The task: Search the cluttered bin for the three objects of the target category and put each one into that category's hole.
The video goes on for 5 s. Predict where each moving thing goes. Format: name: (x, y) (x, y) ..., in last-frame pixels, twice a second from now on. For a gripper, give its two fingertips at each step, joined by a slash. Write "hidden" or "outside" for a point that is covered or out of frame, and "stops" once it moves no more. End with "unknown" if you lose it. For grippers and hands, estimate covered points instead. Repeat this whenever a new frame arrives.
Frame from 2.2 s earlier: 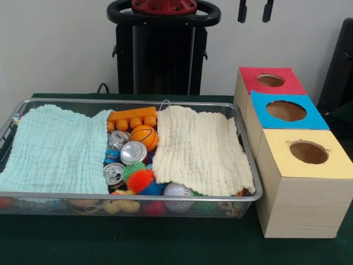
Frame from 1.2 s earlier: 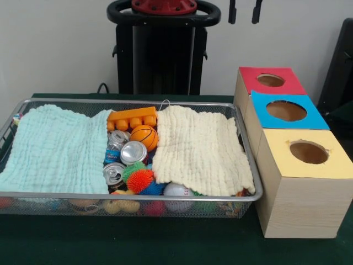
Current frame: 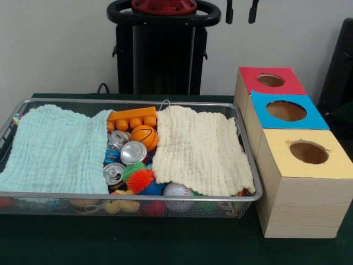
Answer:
gripper: (247, 20)/(231, 21) (247, 21)/(231, 21) (247, 21)/(231, 21) (244, 22)/(227, 22) (229, 29)/(213, 29) (208, 46)/(192, 45) (197, 60)/(181, 60) (195, 74)/(179, 74) (199, 84)/(183, 85) (201, 85)/(185, 85) (205, 88)/(190, 90)

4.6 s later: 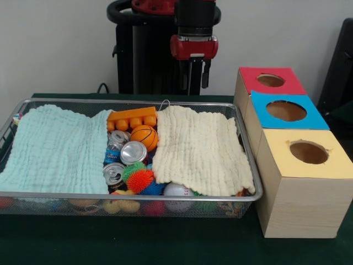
gripper: (202, 85)/(186, 86) (207, 89)/(191, 91) (211, 92)/(197, 94) (210, 93)/(196, 95) (209, 95)/(195, 97) (209, 95)/(195, 97) (209, 97)/(194, 99) (208, 97)/(194, 99) stops

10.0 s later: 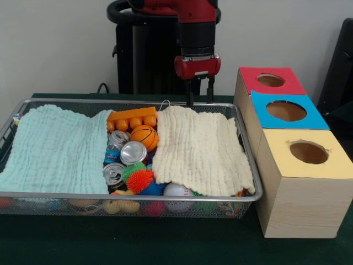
cream cloth: (199, 151) (199, 151) (199, 151) (199, 151) (199, 151) (199, 151) (198, 150) (197, 150) (196, 149) (194, 148) (183, 139)
orange toy brick: (132, 119) (132, 119) (132, 119) (132, 119) (132, 119) (132, 119) (131, 118) (131, 118) (130, 117) (130, 117) (126, 114)
small orange basketball: (144, 139) (144, 139) (144, 139) (144, 139) (144, 139) (144, 138) (143, 138) (142, 137) (142, 137) (141, 136) (137, 133)
gripper: (208, 101)/(193, 103) (204, 98)/(189, 101) (197, 97)/(181, 99) (202, 102)/(185, 104) (205, 112)/(188, 114) (202, 131)/(185, 132) (195, 138)/(180, 139) (193, 142)/(177, 142) (189, 143)/(181, 143) (181, 142)/(181, 142) (170, 123)/(170, 123)

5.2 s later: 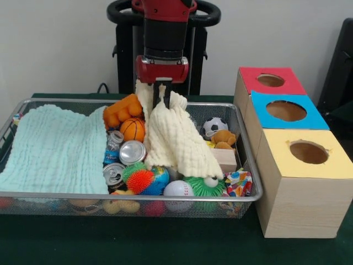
cream cloth: (176, 134) (162, 123) (151, 118) (114, 105) (90, 101) (99, 108) (109, 118) (114, 124) stops
orange toy brick: (123, 111) (128, 118) (126, 120) (131, 119) (132, 119) stops
small orange basketball: (133, 131) (123, 129) (116, 126) (127, 128) (131, 129) (132, 130) hidden (157, 139) stops
gripper: (162, 113)/(162, 113) (153, 99)/(152, 99) (140, 89)/(139, 89) (110, 73)/(109, 73) (79, 70)/(79, 70) (91, 74)/(90, 74) (112, 75)/(91, 75) (117, 75)/(96, 74) (166, 73)/(148, 73) (210, 75)/(195, 76) (207, 87)/(192, 87)

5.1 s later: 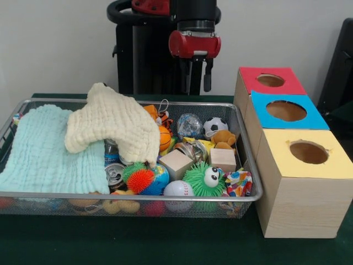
gripper: (205, 88)/(190, 89) (196, 100)/(181, 101) (203, 106)/(188, 106) (204, 108)/(189, 108) (216, 114)/(201, 114) (225, 117)/(210, 117) (225, 122)/(210, 122) (226, 124)/(211, 124) (226, 124)/(211, 124) (224, 124)/(208, 123) (226, 122)/(210, 121)

